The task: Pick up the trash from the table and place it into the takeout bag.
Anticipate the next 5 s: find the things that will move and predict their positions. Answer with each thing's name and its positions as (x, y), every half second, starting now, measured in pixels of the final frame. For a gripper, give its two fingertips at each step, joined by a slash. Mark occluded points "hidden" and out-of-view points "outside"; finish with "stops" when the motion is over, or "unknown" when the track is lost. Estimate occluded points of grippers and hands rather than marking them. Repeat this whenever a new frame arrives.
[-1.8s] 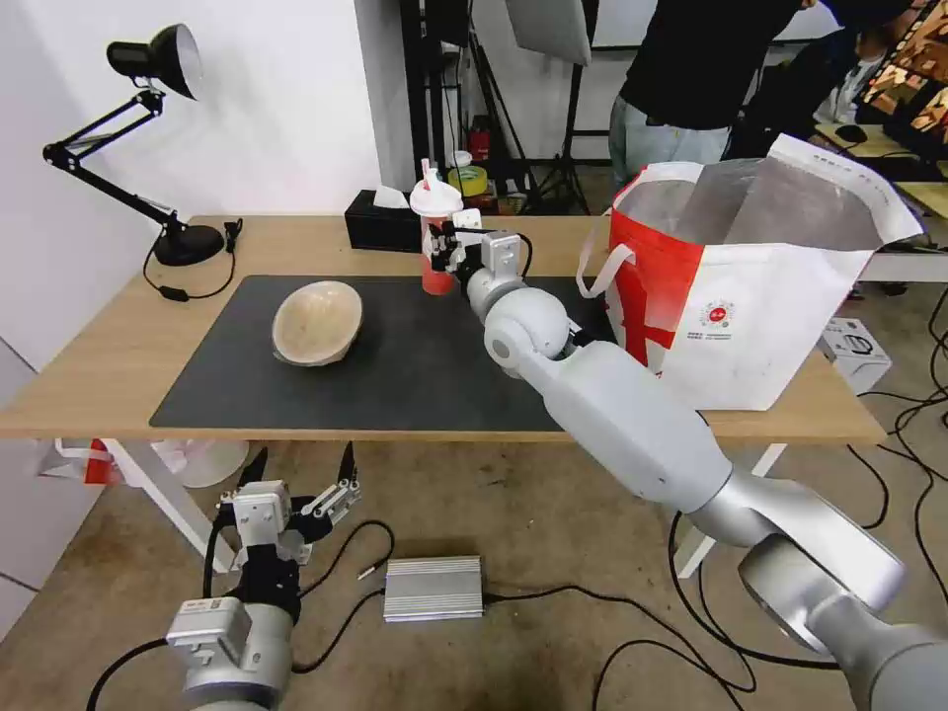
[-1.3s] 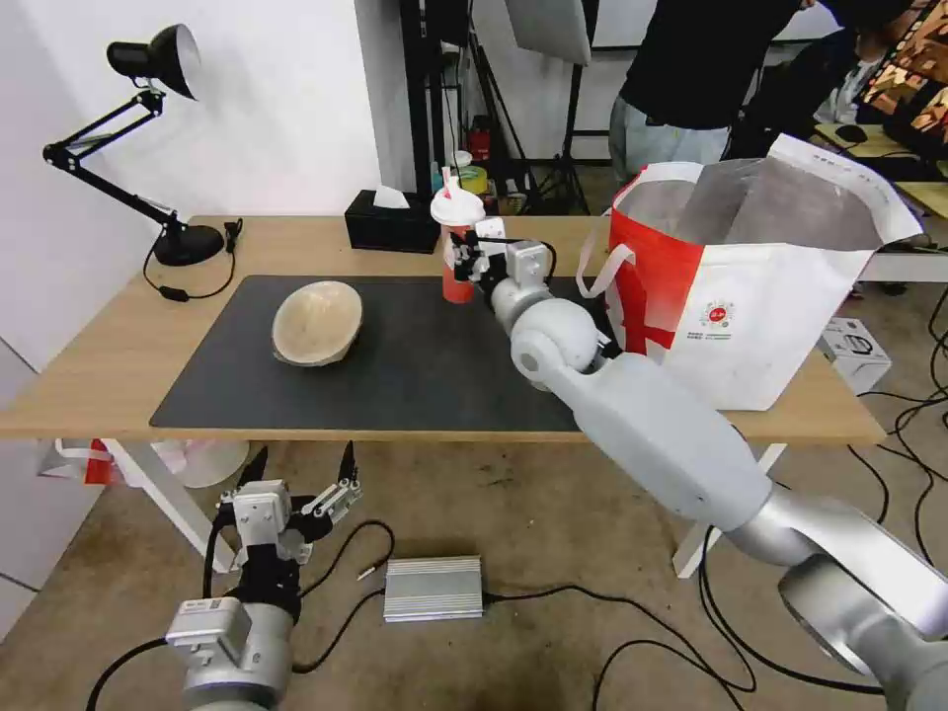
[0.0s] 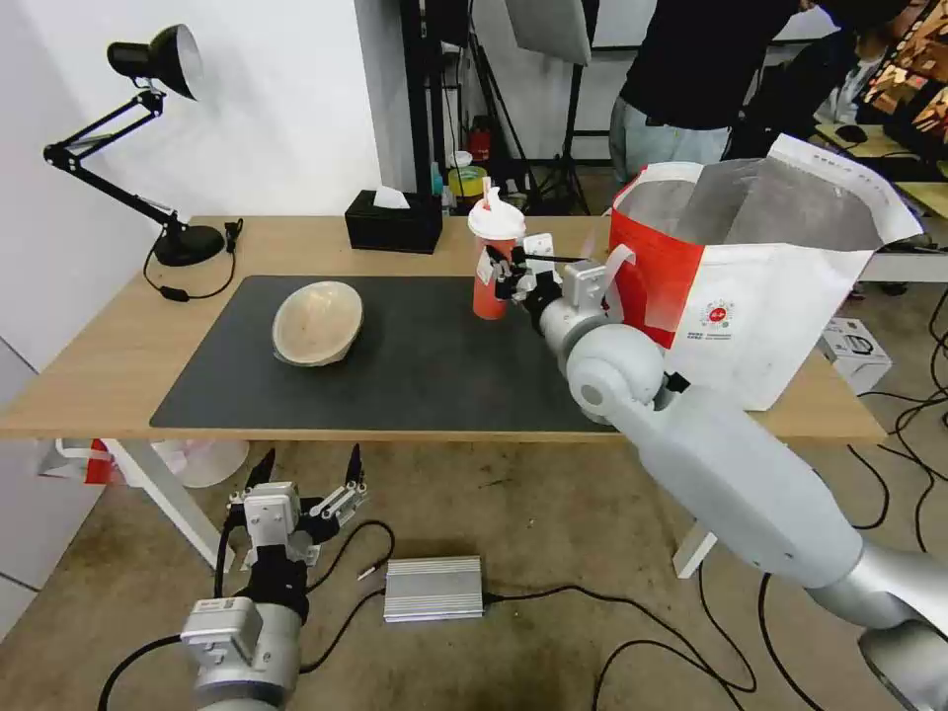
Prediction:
red drink cup with white lid and straw: (495, 258) (516, 242) (539, 224) (556, 211) (563, 200) (577, 183) (596, 166) (613, 154) (626, 140) (639, 127) (652, 124)
right gripper: (486, 246)/(515, 238) (507, 230)/(538, 224) (530, 212)/(563, 207) (547, 198)/(581, 193) (555, 187)/(591, 182) (570, 171)/(606, 166) (588, 154)/(627, 149) (604, 140)/(645, 136) (616, 127)/(660, 122) (629, 114)/(675, 108) (642, 111)/(689, 105)

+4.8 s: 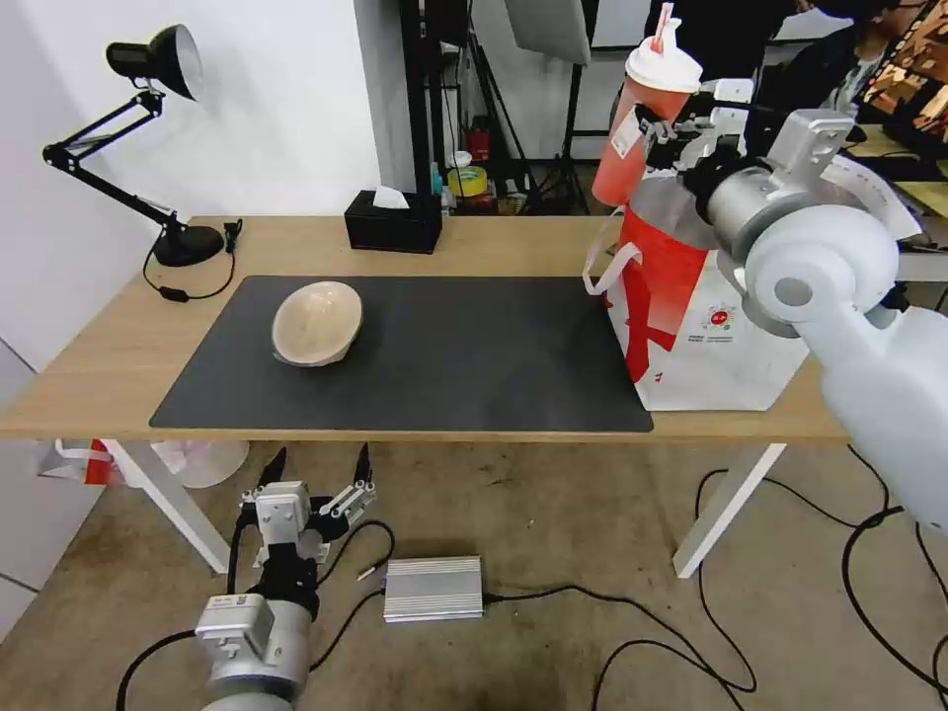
red drink cup with white lid and straw: (646, 120) (658, 129) (670, 138) (683, 150) (690, 161) (689, 178) (662, 203) (669, 206) (674, 207) hidden hidden
right gripper: (635, 107)/(683, 101) (649, 116)/(696, 110) (662, 125)/(708, 119) (674, 135)/(721, 129) (681, 145)/(727, 142) (673, 156)/(724, 151) (653, 163)/(727, 151) (663, 166)/(737, 151) (671, 169)/(745, 152) (675, 175)/(748, 156) (680, 180)/(751, 159)

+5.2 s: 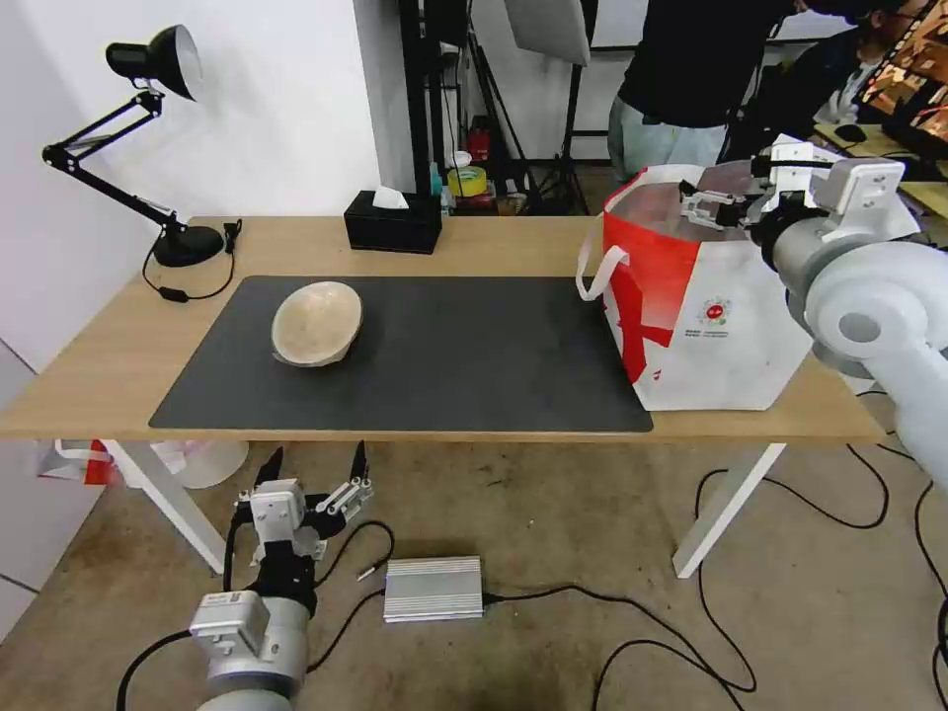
right gripper: (681, 182)/(752, 160) (675, 171)/(749, 161) (668, 160)/(745, 163) (665, 153)/(744, 170) (658, 160)/(744, 163) (627, 188)/(715, 187) (619, 222)/(709, 219) (611, 256)/(702, 252) (604, 290)/(697, 286) (605, 326)/(698, 322) (605, 361)/(699, 359)

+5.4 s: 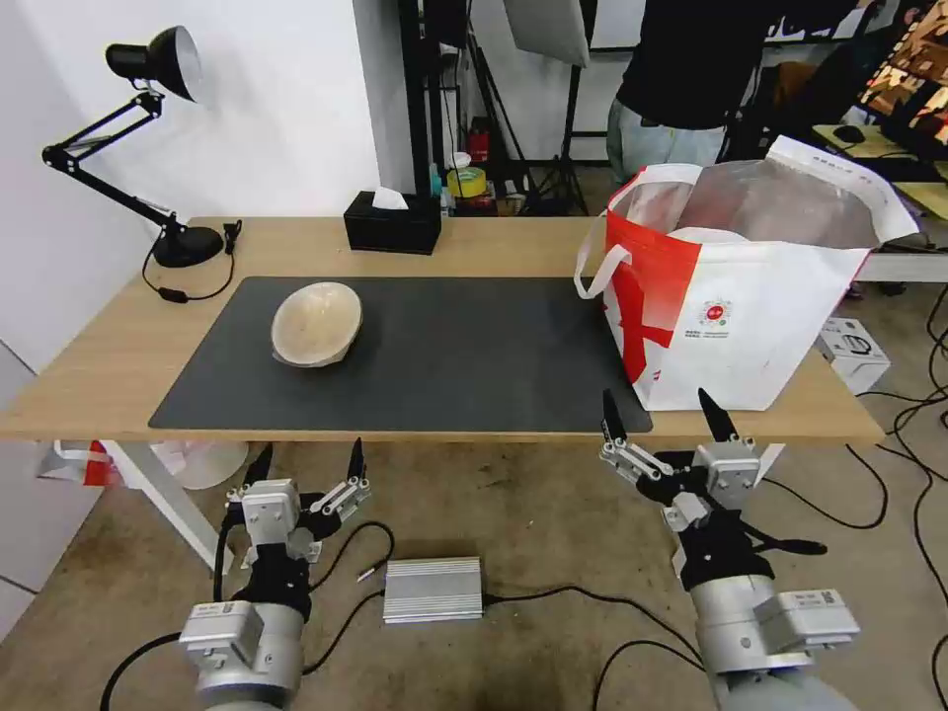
left gripper: (271, 443)/(358, 437) (271, 441)/(358, 435) (270, 441)/(357, 435) (268, 441)/(355, 435) (267, 441)/(355, 435) (267, 441)/(354, 434) (263, 438)/(351, 430) (257, 432)/(345, 420) (261, 436)/(345, 417) (278, 450)/(350, 422) (288, 457)/(352, 422)
right gripper: (606, 390)/(701, 388) (609, 390)/(704, 390) (600, 410)/(693, 410) (598, 421)/(690, 419) (597, 427)/(688, 427) (595, 434)/(686, 434) stops

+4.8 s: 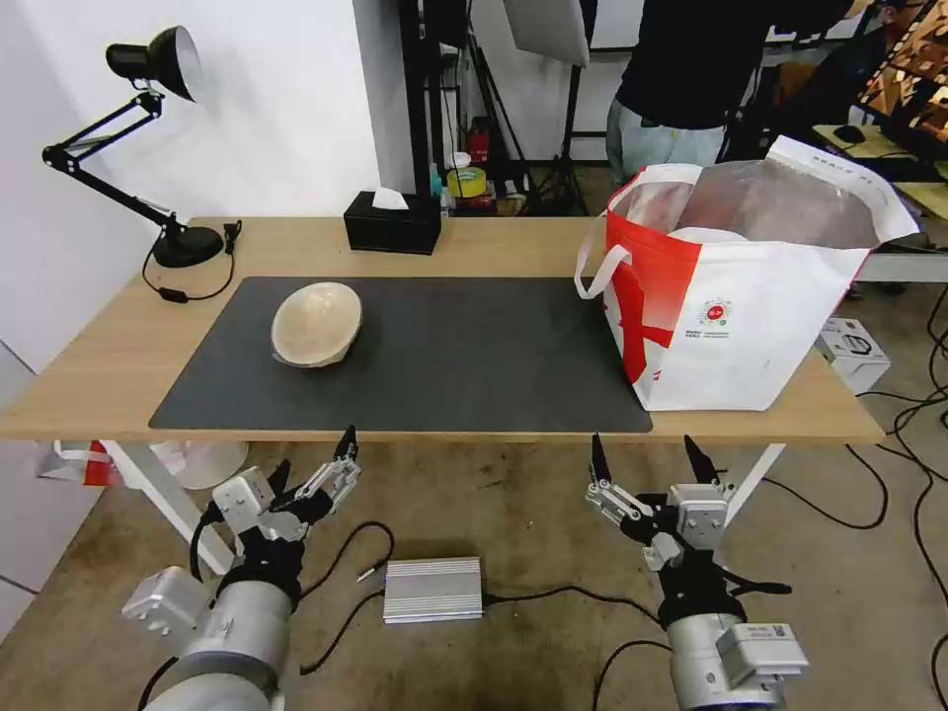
left gripper: (287, 459)/(353, 425) (289, 454)/(350, 418) (291, 445)/(348, 407) (287, 432)/(343, 394) (267, 417)/(321, 379) (255, 400)/(308, 358) (256, 385)/(308, 337) (256, 370)/(308, 316) (257, 365)/(307, 310) (259, 367)/(304, 315) (261, 371)/(301, 322)

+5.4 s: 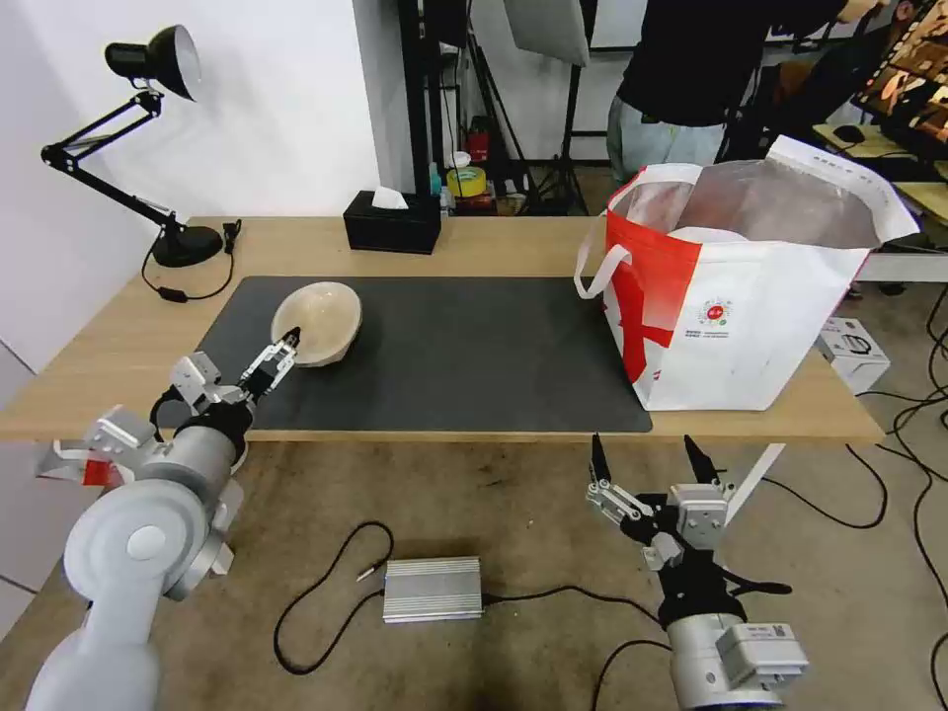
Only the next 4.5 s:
beige paper bowl: (317, 323) (317, 323) (317, 323) (317, 323) (317, 323) (318, 322) (321, 319) (327, 314) (339, 309) (336, 306)
left gripper: (262, 373)/(299, 327) (272, 376)/(306, 330) (282, 372)/(315, 328) (291, 368)/(323, 323) (294, 363)/(326, 320) (297, 358)/(328, 315) (300, 351)/(329, 310) (307, 343)/(327, 312) (311, 331)/(316, 321) (305, 329)/(308, 323)

